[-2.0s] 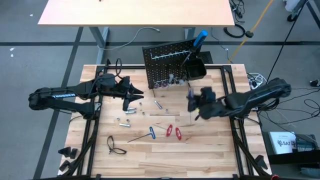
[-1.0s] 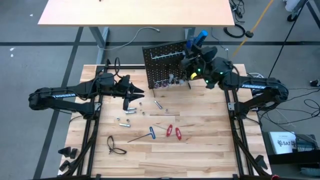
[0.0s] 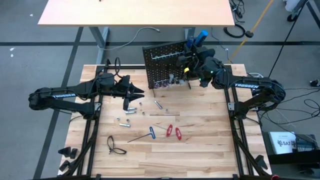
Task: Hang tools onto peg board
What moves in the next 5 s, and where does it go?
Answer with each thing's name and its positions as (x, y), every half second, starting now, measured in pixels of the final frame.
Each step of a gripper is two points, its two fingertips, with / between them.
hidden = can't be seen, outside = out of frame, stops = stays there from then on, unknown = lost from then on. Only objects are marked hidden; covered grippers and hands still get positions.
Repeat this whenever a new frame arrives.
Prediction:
robot's right gripper: (186, 43)/(191, 43) (186, 45)/(191, 44) (182, 46)/(195, 44) (183, 48)/(196, 45) (189, 67)/(199, 64) (190, 63)/(190, 63) (185, 62)/(185, 62) (177, 64)/(177, 64) (183, 69)/(183, 69) (191, 59)/(191, 59) (188, 59)/(188, 59)

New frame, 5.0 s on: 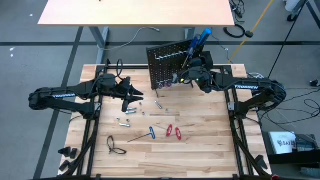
robot's left gripper: (144, 95)/(143, 98) (143, 96)/(143, 99) (143, 96)/(143, 99) (137, 110)/(137, 113) (139, 125)/(137, 128) (151, 131)/(151, 134) (149, 135)/(150, 139) (148, 134)/(148, 137) (147, 135)/(147, 135) (151, 132)/(151, 132) (148, 132)/(148, 133)
robot's right gripper: (188, 59)/(188, 59) (192, 61)/(192, 61) (192, 72)/(192, 72) (185, 110)/(185, 110) (184, 119)/(184, 119) (196, 125)/(196, 125) (203, 124)/(203, 124) (203, 121)/(203, 121) (203, 120)/(203, 120) (202, 120)/(202, 120) (199, 117)/(199, 117)

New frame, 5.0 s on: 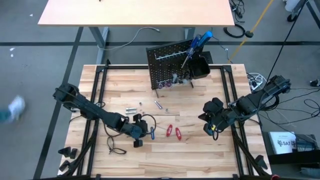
blue T-handle hex key: (146, 134) (146, 134) (148, 134) (149, 133) (150, 132) (151, 132) (151, 132) (152, 130) (153, 128) (155, 116) (153, 90)
robot's left gripper: (148, 132)/(148, 133) (150, 132)/(150, 137) (150, 133)/(151, 137) (151, 134)/(151, 134) (154, 129)/(154, 129) (152, 130)/(152, 132) (155, 128)/(154, 133) (155, 129)/(155, 134) (156, 130)/(156, 130) (159, 119)/(159, 119) (154, 91)/(154, 91)
robot's right gripper: (199, 117)/(199, 117) (199, 117)/(199, 117) (199, 117)/(199, 117) (199, 116)/(199, 116) (196, 114)/(196, 114) (191, 114)/(191, 114) (191, 115)/(191, 115) (192, 114)/(192, 114) (192, 114)/(192, 114) (184, 112)/(184, 112) (171, 98)/(171, 98)

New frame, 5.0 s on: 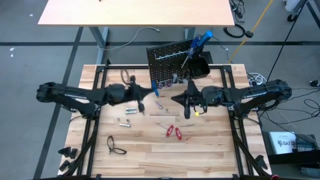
blue T-handle hex key: (153, 90) (146, 89) (149, 91) (160, 82) (172, 73) (183, 64) (187, 63) (188, 62) (187, 59) (185, 57) (185, 55)
robot's left gripper: (154, 91)/(154, 91) (147, 89)/(147, 89) (150, 89)/(150, 89) (150, 87)/(150, 87) (151, 84)/(150, 87) (138, 74)/(139, 79) (138, 73)/(139, 78) stops
robot's right gripper: (171, 98)/(171, 98) (158, 96)/(158, 96) (147, 95)/(148, 90) (148, 90)/(148, 90) (149, 85)/(149, 85) (180, 68)/(180, 68) (188, 67)/(188, 67) (184, 65)/(184, 65) (184, 62)/(184, 62) (183, 58)/(183, 58) (183, 57)/(183, 57)

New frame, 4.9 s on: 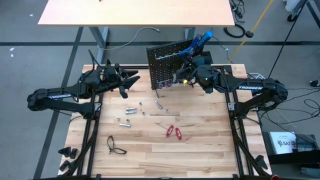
red T-handle hex key: (168, 130) (168, 130) (168, 130) (168, 130) (168, 130) (168, 130) (168, 130) (168, 130) (168, 130) (169, 127) (170, 118)
robot's left gripper: (139, 72)/(140, 76) (139, 71)/(140, 76) (139, 72)/(140, 77) (139, 72)/(140, 77) (139, 73)/(140, 78) (141, 89)/(141, 95) (151, 110)/(149, 115) (163, 123)/(161, 127) (167, 127)/(164, 131) (165, 128)/(165, 128) (169, 117)/(169, 117)
robot's right gripper: (184, 56)/(184, 56) (183, 58)/(183, 58) (181, 57)/(181, 57) (180, 59)/(181, 59) (177, 63)/(183, 59) (171, 80)/(176, 75) (175, 104)/(179, 98) (181, 115)/(185, 110) (184, 117)/(188, 112) (184, 117)/(188, 112) (182, 111)/(187, 107)

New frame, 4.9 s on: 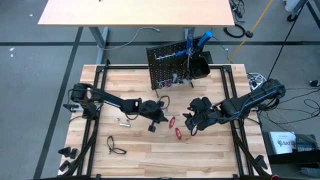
red T-handle hex key: (170, 122) (166, 105) (161, 89) (157, 87) (159, 87) (159, 85) (165, 79) (179, 68) (181, 63) (179, 57) (177, 58)
robot's left gripper: (167, 121)/(167, 121) (167, 106)/(167, 106) (160, 88)/(160, 88) (155, 88)/(155, 88) (158, 89)/(158, 89) (159, 88)/(159, 88) (159, 87)/(159, 87) (158, 83)/(158, 87) (153, 79)/(153, 83) stops
robot's right gripper: (183, 114)/(187, 109) (178, 106)/(182, 100) (175, 103)/(179, 97) (161, 93)/(165, 86) (156, 95)/(158, 88) (154, 91)/(156, 86) (155, 88)/(155, 88) (171, 74)/(171, 74) (179, 69)/(179, 69) (177, 63)/(177, 63) (173, 65)/(173, 65)

